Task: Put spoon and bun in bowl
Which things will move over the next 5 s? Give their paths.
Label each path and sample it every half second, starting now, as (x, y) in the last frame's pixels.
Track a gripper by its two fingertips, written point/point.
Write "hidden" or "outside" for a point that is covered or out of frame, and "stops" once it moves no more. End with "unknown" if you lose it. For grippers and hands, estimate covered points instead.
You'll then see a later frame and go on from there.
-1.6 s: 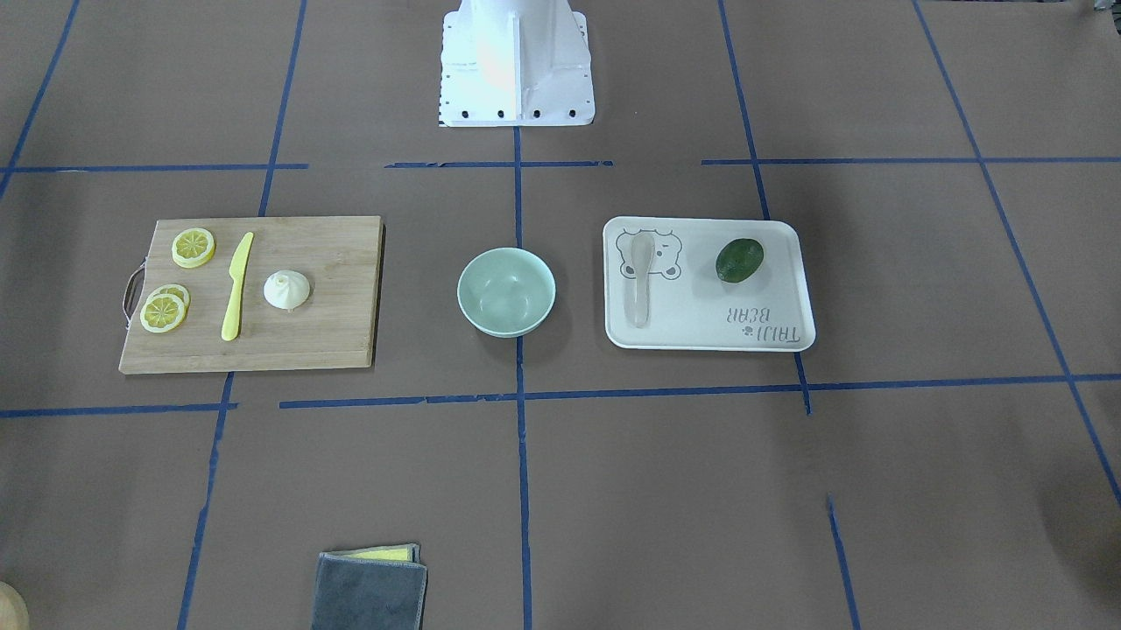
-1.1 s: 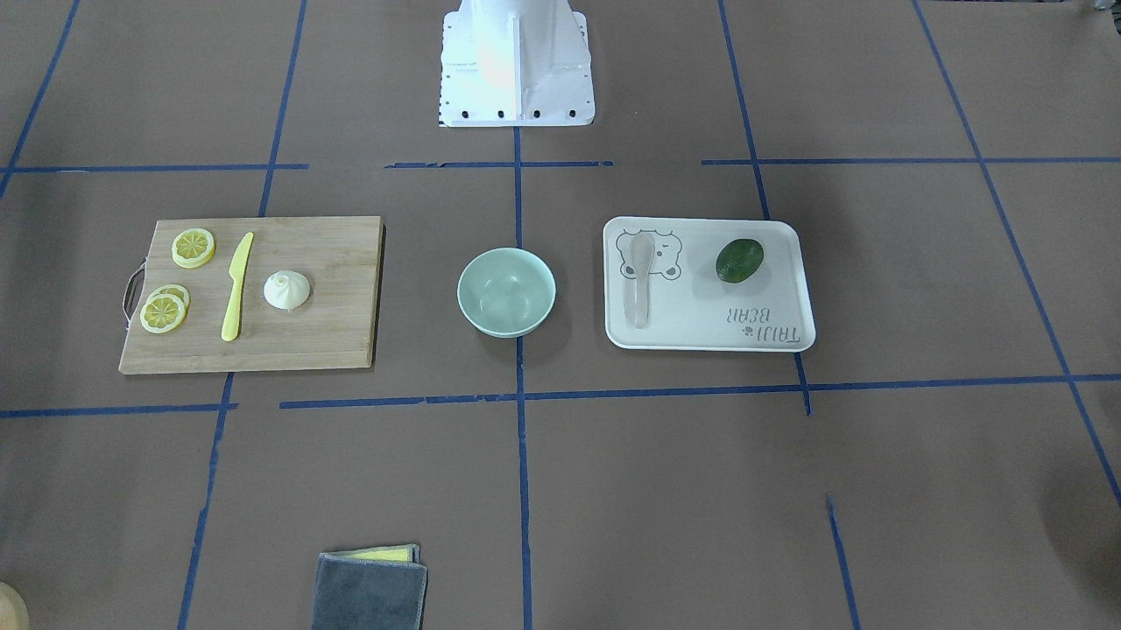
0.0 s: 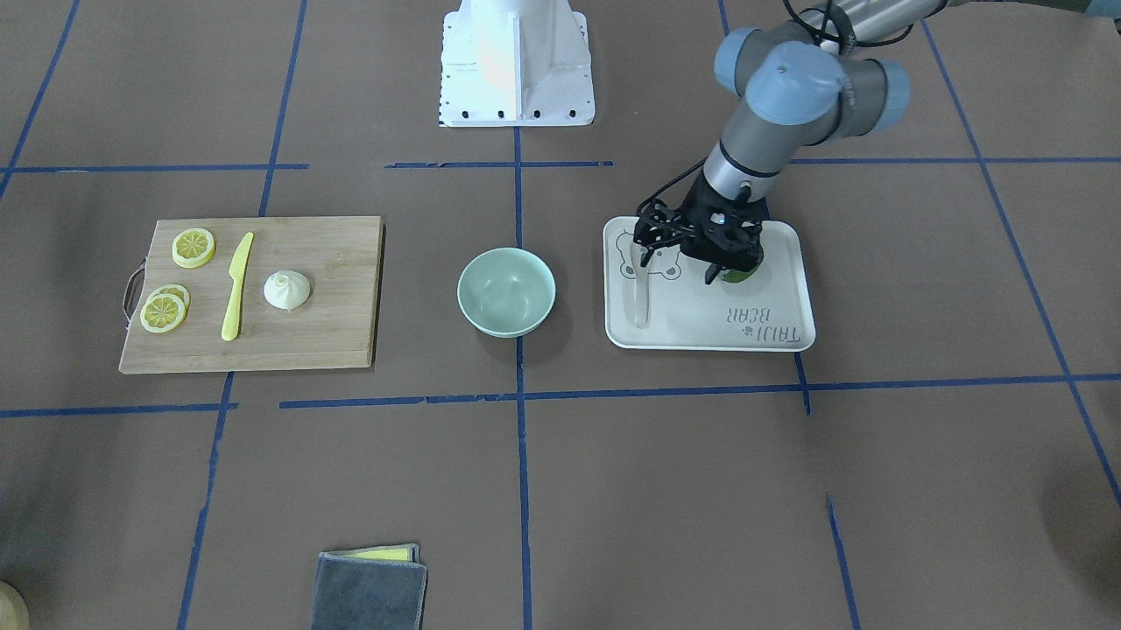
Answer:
translucent white spoon: (641, 275) (641, 275) (640, 275) (636, 275) (633, 275) (593, 288) (550, 303) (507, 317) stops
robot's left gripper: (705, 280)/(646, 264) (681, 290)/(627, 280) (668, 298)/(627, 290) (643, 295)/(634, 293) (633, 285)/(624, 282) (544, 284)/(533, 281) (513, 300)/(497, 296) (572, 296)/(515, 278) (640, 295)/(582, 278) stops
robot's right gripper: outside outside (1, 286)/outside (0, 289)/outside (0, 297)/outside (3, 296)/outside (24, 294)/outside (164, 307)/(102, 319) (305, 302)/(249, 304) (329, 288)/(276, 289) (315, 286)/(277, 285)

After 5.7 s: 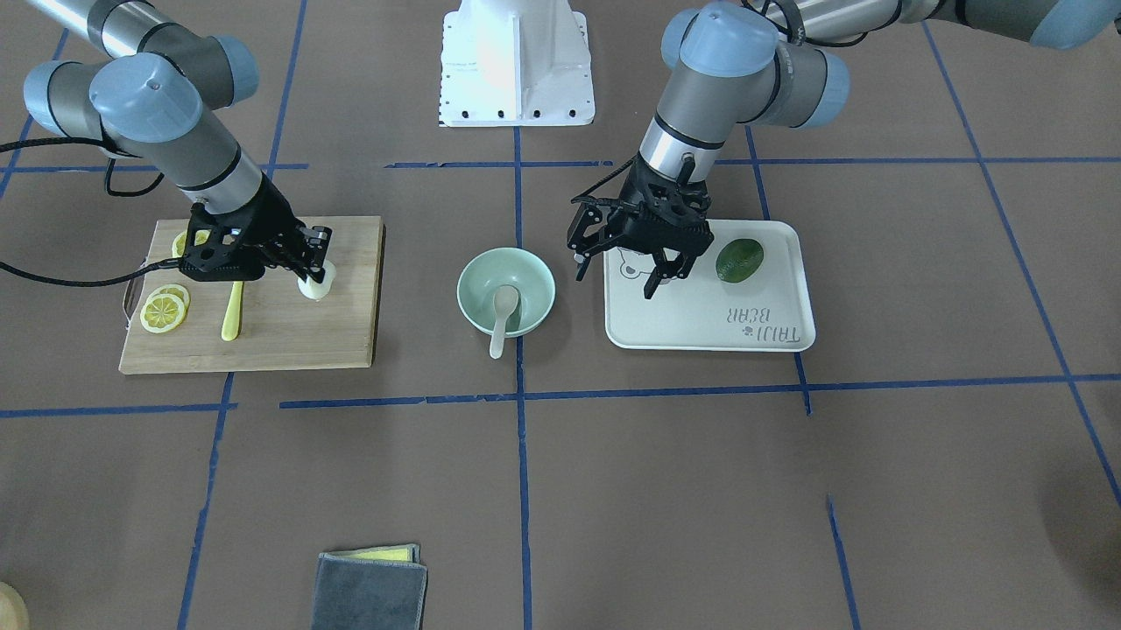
white bun: (315, 280) (421, 278) (493, 278) (505, 282) stops
robot's left gripper: (645, 295)/(583, 278) (656, 289)/(590, 269) (665, 290)/(596, 268) (710, 293)/(642, 272) (825, 301)/(754, 279) (1044, 307)/(960, 278) outside outside outside stops
robot's right gripper: (325, 279)/(317, 279) (451, 274)/(446, 274) (507, 282)/(500, 281) (500, 277)/(451, 273) (313, 293)/(248, 290) (60, 295)/outside outside outside outside outside outside

